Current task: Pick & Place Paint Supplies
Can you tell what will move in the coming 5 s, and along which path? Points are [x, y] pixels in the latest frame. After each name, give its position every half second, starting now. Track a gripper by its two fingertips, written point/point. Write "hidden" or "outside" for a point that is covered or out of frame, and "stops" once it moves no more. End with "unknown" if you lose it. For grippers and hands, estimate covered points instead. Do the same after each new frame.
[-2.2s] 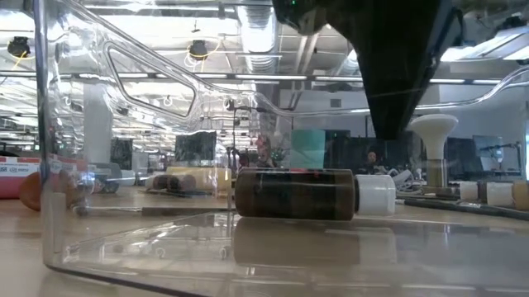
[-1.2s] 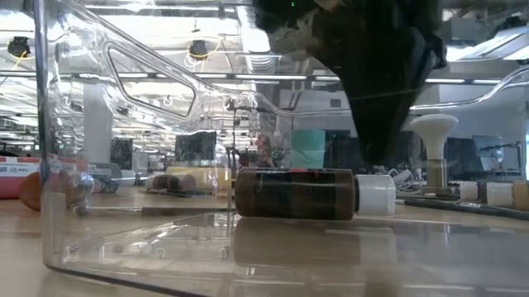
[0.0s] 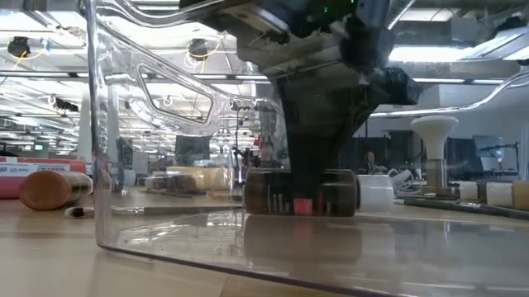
robot's left gripper: outside outside outside outside outside outside outside outside stops
robot's right gripper: [300, 198]/[300, 198] [273, 190]/[273, 190] [251, 99]/[251, 99] outside outside outside outside outside [420, 100]/[420, 100] [471, 127]/[471, 127] [508, 158]/[515, 159]

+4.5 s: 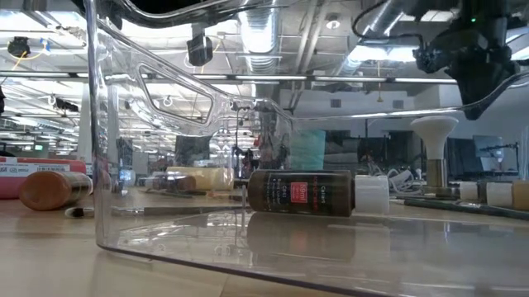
dark brown paint bottle: [493, 191] [493, 191] [493, 191] [491, 192] [483, 182] [454, 129] [424, 75] [396, 32] [375, 28] [353, 24] [329, 47]
robot's left gripper: [256, 1]/[256, 1] outside outside outside outside outside outside outside outside outside outside
robot's right gripper: [471, 127]/[471, 127] [508, 158]/[515, 159] [495, 183]/[506, 182] [497, 201]/[508, 195] [500, 211]/[510, 204] [492, 195]/[495, 194] [424, 124]/[428, 127] [383, 33]/[387, 43] outside outside [327, 111]/[332, 122]

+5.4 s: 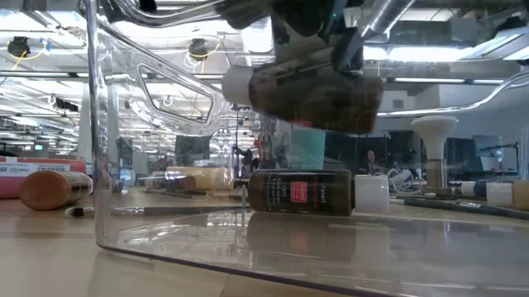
clear plastic bin: [318, 142] [318, 142] [318, 142] [318, 142] [322, 142] [323, 142] [323, 142] [323, 142] [323, 142] [325, 143] [330, 144]
dark brown paint bottle: [307, 97] [303, 113] [312, 130] [291, 134] [317, 181] [320, 194] [317, 196] [317, 196] [317, 196] [310, 195] [307, 195]
robot's right gripper: [293, 123]/[302, 132] [293, 142]/[302, 148] [295, 157]/[305, 162] [278, 157]/[289, 163] [312, 211]/[320, 210] [286, 180]/[308, 187] [379, 106]/[376, 124] [396, 168]/[396, 169] [333, 191]/[333, 191] [303, 217]/[303, 217] [337, 162]/[337, 162]

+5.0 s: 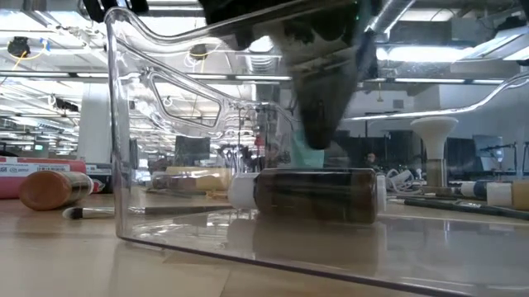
robot's left gripper: outside outside outside outside [251, 32]/[251, 32] [251, 38]/[251, 38] [251, 43]/[251, 43] [251, 43]/[251, 43] [252, 36]/[252, 36] outside outside
robot's right gripper: [326, 163]/[326, 163] [362, 148]/[362, 148] outside outside outside outside [335, 38]/[335, 38] [334, 46]/[334, 46] [335, 43]/[335, 43] [332, 34]/[332, 34] outside

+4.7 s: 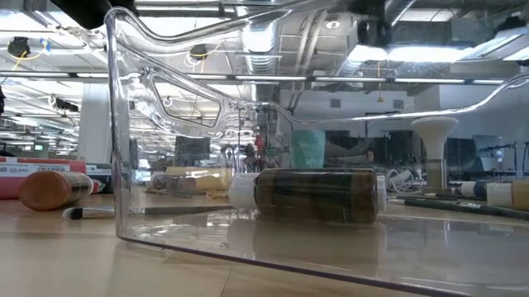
robot's right gripper: [326, 14]/[326, 14] outside outside outside outside outside [298, 30]/[298, 30] [360, 96]/[360, 96] [368, 149]/[368, 149] [349, 176]/[351, 177] [343, 167]/[344, 169]

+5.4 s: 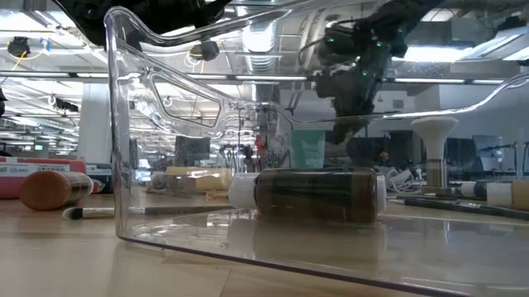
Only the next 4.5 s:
robot's right gripper: [333, 152]/[335, 154] [343, 170]/[344, 172] [353, 191]/[354, 192] [352, 191]/[353, 190] [356, 193]/[357, 192] [347, 190]/[348, 189] [358, 213]/[358, 211] [357, 208]/[358, 207] [359, 208]/[359, 208] [362, 206]/[362, 206]

